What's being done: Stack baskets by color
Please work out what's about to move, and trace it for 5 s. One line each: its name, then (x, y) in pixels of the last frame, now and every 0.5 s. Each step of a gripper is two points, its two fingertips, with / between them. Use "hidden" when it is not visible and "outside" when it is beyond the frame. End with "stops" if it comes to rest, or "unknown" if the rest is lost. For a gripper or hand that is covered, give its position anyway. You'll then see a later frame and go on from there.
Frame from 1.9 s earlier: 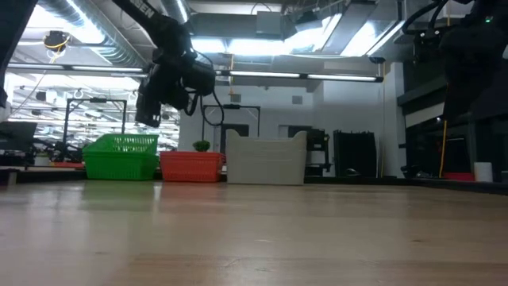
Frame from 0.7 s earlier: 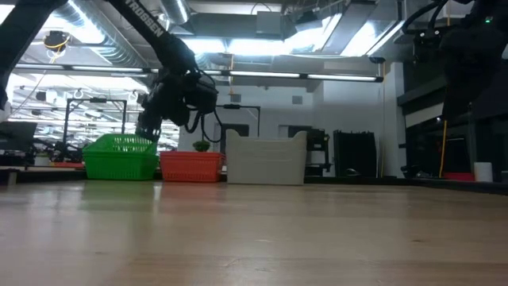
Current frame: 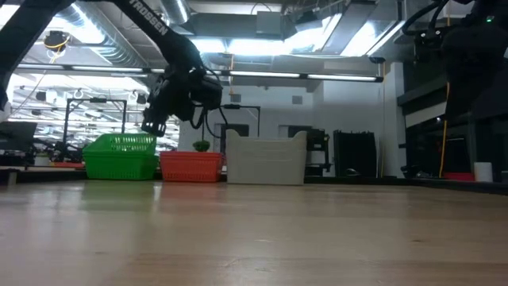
robot's left gripper: (151, 112)/(148, 118) (144, 124)/(142, 130) (149, 127)/(147, 132) (148, 127)/(146, 132) (144, 125)/(141, 130) (140, 121)/(138, 126) (135, 129)/(133, 133) (138, 133)/(138, 133) (141, 126)/(139, 129) (142, 132)/(139, 137) (139, 132)/(139, 132)

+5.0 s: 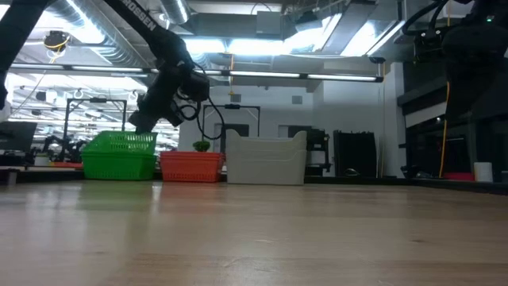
green perforated plastic basket: (120, 148) (119, 130) (121, 132) (118, 138) (118, 145) (119, 152) (118, 159) (118, 162) stops
robot's left gripper: (139, 131)/(139, 131) (136, 109)/(136, 109) (137, 112)/(137, 112) (136, 117)/(136, 117) (133, 120)/(131, 121) (139, 114)/(136, 117) (133, 131)/(130, 136) (131, 137)/(128, 139) (114, 155)/(109, 157) (112, 147)/(107, 150) (124, 119)/(122, 122)

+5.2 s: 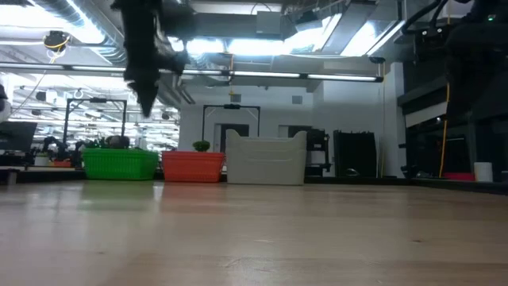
robot's left gripper: (147, 116)/(147, 118) (167, 73)/(167, 71) (158, 82)/(157, 79) (143, 81)/(141, 77) (147, 84)/(144, 80) (143, 105)/(142, 102) stops
robot's right gripper: (450, 130)/(450, 131) (445, 125)/(444, 126) (427, 113)/(426, 115) (404, 34)/(402, 37) (418, 22)/(413, 26) (419, 57)/(415, 60) (439, 51)/(432, 54) (443, 55)/(436, 58) stops

